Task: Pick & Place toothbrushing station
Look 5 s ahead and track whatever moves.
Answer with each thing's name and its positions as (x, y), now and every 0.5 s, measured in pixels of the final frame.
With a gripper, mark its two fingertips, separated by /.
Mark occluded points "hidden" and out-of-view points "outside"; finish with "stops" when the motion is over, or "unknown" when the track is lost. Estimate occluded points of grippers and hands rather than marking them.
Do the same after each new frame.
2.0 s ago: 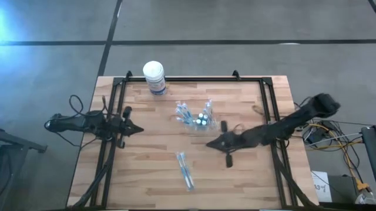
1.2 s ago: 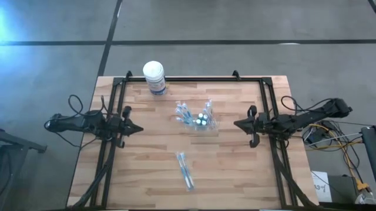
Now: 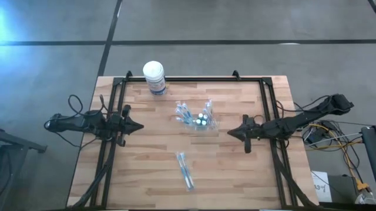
wrapped blue toothbrush: (187, 171) (187, 171) (187, 171) (188, 170) (190, 169) (192, 168) (195, 167) hidden (187, 169) (209, 156) (230, 140)
robot's right gripper: (228, 133)/(228, 133) (209, 146)/(209, 146) (190, 163)/(192, 159) (185, 168)/(190, 162) (186, 166)/(191, 159) (190, 164)/(194, 158) (192, 163)/(194, 160) (189, 161)/(189, 161) (188, 168)/(188, 168) (205, 160)/(205, 159) (231, 141)/(231, 141)

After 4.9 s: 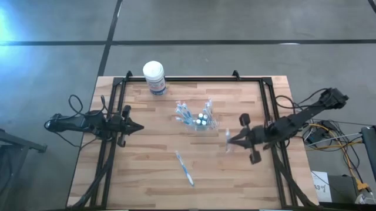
wrapped blue toothbrush: (228, 141) (237, 138) (241, 140) (243, 142) (243, 142) (243, 140) (244, 136) (245, 132) (242, 128) (236, 122) (230, 115)
robot's right gripper: (228, 143)/(227, 143) (239, 138)/(238, 138) (243, 142)/(243, 141) (246, 142)/(246, 142) (246, 142)/(246, 142) (246, 142)/(246, 142) (245, 137)/(244, 137) (246, 134)/(246, 134) (242, 130)/(242, 130) (238, 120)/(238, 119) (229, 113)/(230, 113)

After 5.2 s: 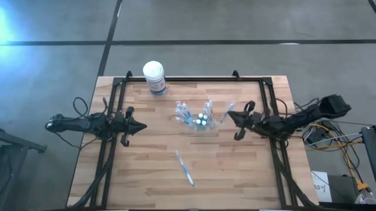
wrapped blue toothbrush: (227, 113) (218, 112) (214, 115) stops
robot's right gripper: (228, 112)/(228, 111) (219, 110)/(220, 110) (215, 114)/(215, 114) (214, 117)/(214, 116) (213, 119)/(213, 118) (214, 117)/(215, 114) (215, 119)/(218, 113) (206, 146)/(206, 145) (190, 164)/(190, 164) (181, 171)/(185, 162) (182, 170)/(187, 163)

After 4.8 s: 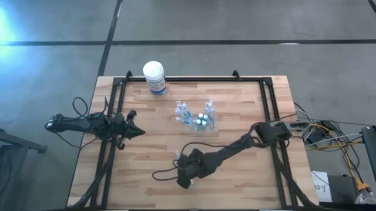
wrapped blue toothbrush: (185, 169) (187, 165) (188, 168) (192, 170) (205, 166) (208, 161) (208, 156) (209, 153) (209, 152) (208, 151) (203, 150)
robot's left gripper: (145, 132)/(145, 133) (145, 133)/(145, 133) (145, 134)/(145, 134) (144, 138)/(143, 138) (143, 143)/(143, 144) (152, 137)/(152, 137) (176, 139)/(176, 142) (200, 144)/(196, 157) (209, 141)/(207, 155) (209, 143)/(208, 150) (208, 147)/(208, 148)
robot's right gripper: (181, 171)/(186, 163) (185, 168)/(187, 164) (187, 167)/(187, 167) (192, 168)/(192, 168) (204, 165)/(204, 165) (209, 160)/(209, 160) (208, 156)/(208, 156) (210, 152)/(210, 152) stops

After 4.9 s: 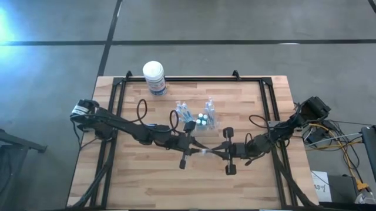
wrapped blue toothbrush: (208, 151) (181, 145) (154, 138) (143, 129) (142, 128) (145, 129) (141, 122) (154, 128) (178, 128) (187, 121) (190, 120)
robot's left gripper: (208, 148)/(208, 148) (196, 144)/(196, 144) (156, 133)/(156, 134) (139, 126)/(139, 127) (140, 125)/(140, 125) (144, 127)/(144, 128) (142, 123)/(142, 123) (152, 124)/(152, 125) (178, 127)/(178, 128) (190, 117)/(191, 117) (192, 114)/(193, 115)
robot's right gripper: (210, 150)/(210, 150) (210, 150)/(210, 145) (211, 146)/(211, 142) (231, 134)/(231, 134) (239, 131)/(239, 131) (238, 132)/(238, 132) (237, 134)/(237, 134) (238, 130)/(238, 130) stops

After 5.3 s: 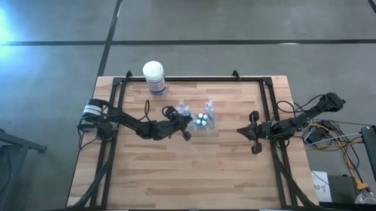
robot's left gripper: (193, 116)/(194, 116) (195, 119)/(196, 121) (189, 117)/(190, 121) (161, 119)/(161, 122) (146, 118)/(146, 118) (147, 127)/(147, 127) (147, 130)/(147, 130) stops
robot's right gripper: (237, 131)/(237, 131) (237, 131)/(237, 131) (237, 131)/(237, 131) (236, 131)/(236, 131) (237, 128)/(237, 128) (237, 129)/(237, 129) (236, 124)/(236, 124) stops

